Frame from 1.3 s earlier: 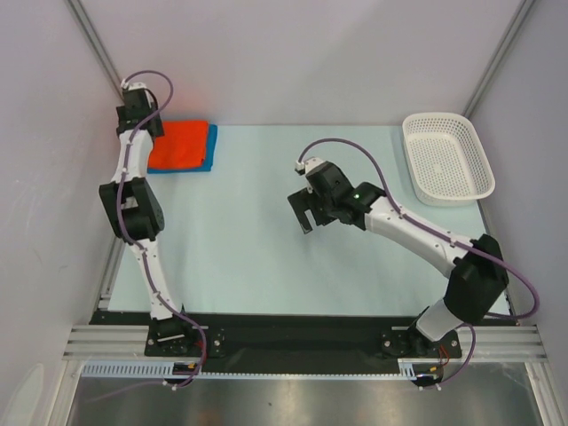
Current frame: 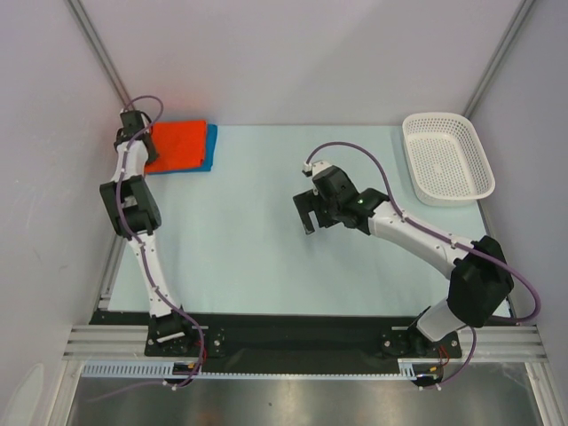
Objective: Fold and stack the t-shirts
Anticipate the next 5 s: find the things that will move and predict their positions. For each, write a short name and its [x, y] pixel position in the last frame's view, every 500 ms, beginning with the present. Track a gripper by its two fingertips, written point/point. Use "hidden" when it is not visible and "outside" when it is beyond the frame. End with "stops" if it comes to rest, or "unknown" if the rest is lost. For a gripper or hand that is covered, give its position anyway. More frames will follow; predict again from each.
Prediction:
robot's left gripper: [147, 162]/[148, 161] [153, 137]/[173, 134] [193, 148]/[212, 149] [192, 153]/[206, 156] [192, 156]/[206, 159] [192, 157]/[202, 159] [190, 158]/[201, 161] [191, 159]/[200, 161] [194, 158]/[194, 158] [200, 157]/[200, 157] [198, 147]/[198, 147]
robot's right gripper: [305, 224]/[332, 212] [305, 225]/[332, 212] [318, 235]/[346, 224] [319, 234]/[348, 223] stops

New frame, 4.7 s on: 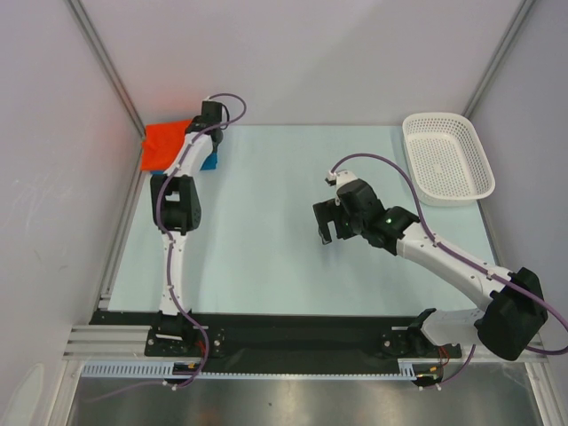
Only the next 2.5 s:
robot's left gripper: [199, 150]/[199, 150] [202, 147]/[202, 147] [201, 146]/[212, 149] [196, 122]/[211, 120] [242, 187]/[257, 182] [243, 245]/[256, 245]
robot's right gripper: [321, 231]/[349, 221] [321, 231]/[350, 220] [323, 230]/[351, 220] [324, 220]/[353, 210] [336, 230]/[363, 232] [354, 254]/[368, 263]

